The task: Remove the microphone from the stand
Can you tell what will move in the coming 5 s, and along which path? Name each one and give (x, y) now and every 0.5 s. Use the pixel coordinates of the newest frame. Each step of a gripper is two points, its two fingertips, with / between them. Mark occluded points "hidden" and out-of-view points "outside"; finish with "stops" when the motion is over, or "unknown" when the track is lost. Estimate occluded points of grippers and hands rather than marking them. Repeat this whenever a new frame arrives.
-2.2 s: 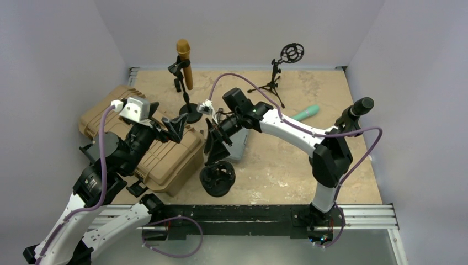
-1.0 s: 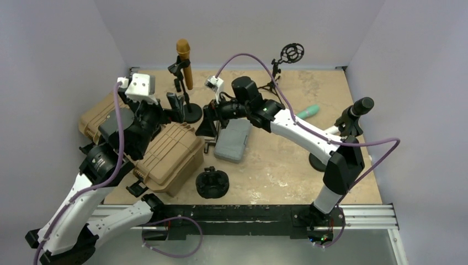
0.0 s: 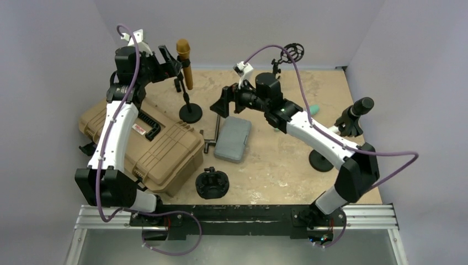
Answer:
gold microphone: (186, 64) (186, 64) (186, 64) (186, 64) (187, 63) (188, 63) (189, 64) (189, 64) (190, 63) (206, 51) (236, 47)
robot's left gripper: (160, 70)/(180, 64) (149, 83)/(170, 74) (150, 84)/(170, 75) (151, 84)/(171, 76) (155, 82)/(175, 74) (163, 68)/(178, 66) (171, 79)/(186, 80) (173, 74)/(186, 76) (180, 72)/(184, 74) (180, 73)/(186, 75) (178, 74)/(190, 77)
robot's right gripper: (211, 107)/(226, 98) (185, 60)/(203, 53) (170, 55)/(188, 47) (175, 54)/(189, 47) (177, 53)/(186, 48) (177, 54)/(186, 49) (178, 55)/(187, 49) (179, 55)/(187, 49) (179, 54)/(187, 49) (191, 43)/(201, 39) (232, 27)/(244, 24)

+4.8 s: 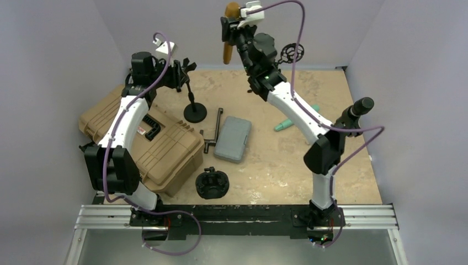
gold microphone: (230, 33) (246, 71) (252, 71) (251, 73) (249, 78) (251, 83) (262, 98) (275, 108) (277, 113) (280, 117) (279, 116)
robot's left gripper: (181, 75)/(188, 77) (171, 66)/(190, 68) (173, 65)/(184, 63) (175, 68)/(182, 67) (176, 82)/(183, 81) (171, 83)/(183, 81) (177, 72)/(194, 74) (185, 80)/(200, 82) stops
robot's right gripper: (222, 18)/(234, 15) (238, 56)/(250, 52) (244, 56)/(256, 53) (243, 59)/(255, 56) (242, 65)/(253, 61) (245, 68)/(256, 65) (275, 81)/(284, 85) (286, 97)/(293, 103) (291, 99)/(296, 105) (287, 97)/(301, 105) (252, 90)/(274, 87)

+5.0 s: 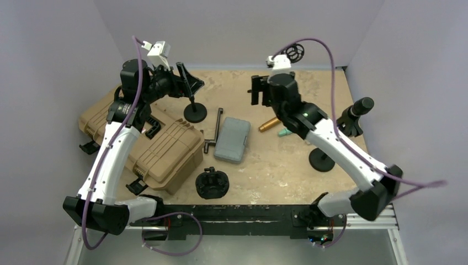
black microphone: (355, 113) hidden hidden hidden (355, 113) (355, 113) (355, 113) (355, 113) (355, 113) (354, 112) (342, 109)
round-base stand with ring clamp: (333, 145) (333, 145) (333, 145) (333, 145) (333, 145) (333, 145) (333, 145) (333, 145) (333, 145) (332, 145) (322, 147)
robot's left gripper: (188, 81)/(203, 82) (189, 80)/(204, 82) (202, 84)/(217, 88) (265, 111)/(278, 126) (316, 128)/(336, 144) (327, 124)/(348, 138) (315, 121)/(335, 134) (326, 124)/(344, 139) (327, 136)/(342, 151) (341, 133)/(346, 138) (332, 140)/(333, 141)
robot's right gripper: (254, 90)/(277, 87) (294, 86)/(321, 85) (314, 90)/(342, 92) (327, 92)/(353, 97) (355, 96)/(377, 103) (370, 99)/(390, 105) (363, 102)/(384, 107) (363, 102)/(383, 107) (366, 104)/(386, 108) (366, 104)/(386, 109) (358, 105)/(379, 110)

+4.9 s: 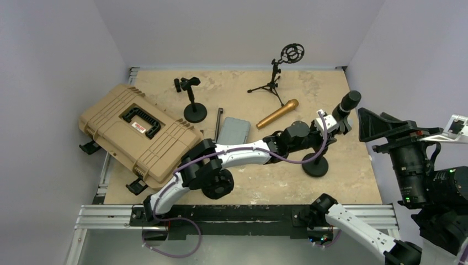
black microphone: (345, 108) (321, 118) (299, 125) (297, 131) (297, 131) (298, 131) (300, 129) (303, 126) (302, 126) (299, 126) (296, 123)
round-base stand with ring clamp: (326, 146) (294, 153) (285, 157) (284, 160) (284, 160) (284, 160) (285, 158) (285, 157) (284, 157) (282, 157) (279, 157)
robot's left gripper: (335, 137)/(336, 139) (305, 148)/(306, 150) (290, 150)/(291, 156) (277, 142)/(281, 160) (271, 148)/(279, 168) (274, 148)/(292, 170) (286, 140)/(309, 155) (288, 136)/(305, 144) (285, 135)/(303, 144) (283, 138)/(296, 146) (274, 139)/(293, 155)
robot's right gripper: (360, 105)/(381, 110) (346, 111)/(370, 112) (307, 120)/(332, 111) (296, 127)/(320, 113) (286, 129)/(304, 115) (290, 126)/(301, 118) (289, 123)/(300, 116) (295, 120)/(307, 114) (294, 119)/(306, 114) (292, 119)/(303, 114) (287, 118)/(298, 112)

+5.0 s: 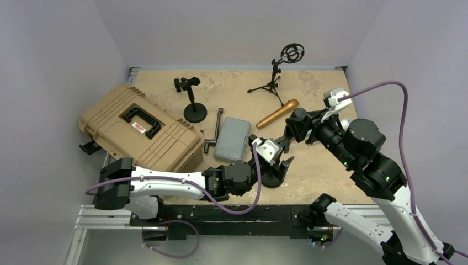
black microphone: (296, 122) (295, 121) (295, 121) (298, 119) (303, 111) (333, 94) (324, 119) (317, 136) (316, 149) stops
robot's left gripper: (273, 139)/(293, 155) (273, 138)/(291, 151) (278, 135)/(295, 147) (281, 136)/(290, 141) (280, 138)/(290, 146) (279, 138)/(291, 147) (277, 140)/(295, 155) (271, 139)/(291, 160) (244, 139)/(261, 162) (234, 148)/(248, 168) (229, 147)/(244, 167)
robot's right gripper: (287, 117)/(298, 112) (286, 117)/(298, 111) (286, 117)/(298, 111) (287, 116)/(298, 111) (294, 107)/(306, 103) (338, 77)/(351, 73) (322, 104)/(335, 107) (326, 114)/(337, 119) (326, 134)/(333, 141) (335, 138)/(339, 146) (333, 132)/(341, 147)

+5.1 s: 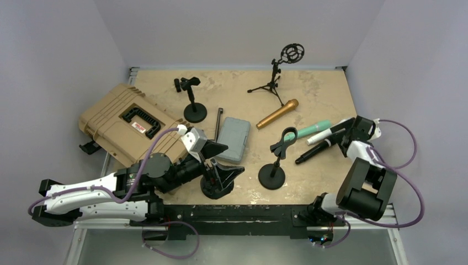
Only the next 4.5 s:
robot's left gripper: (228, 147)/(244, 167) (225, 137)/(242, 158) (261, 134)/(274, 146) (273, 135)/(283, 144) (276, 134)/(285, 142) (271, 150)/(280, 156) (255, 125)/(270, 137) (162, 95)/(186, 113) (129, 105)/(159, 117) unknown
robot's right gripper: (333, 130)/(342, 147) (311, 117)/(327, 130) (297, 113)/(313, 117) (296, 115)/(311, 119) (295, 115)/(311, 119) (295, 115)/(311, 119) (302, 103)/(319, 107) (316, 82)/(336, 85) (338, 76)/(362, 78) unknown

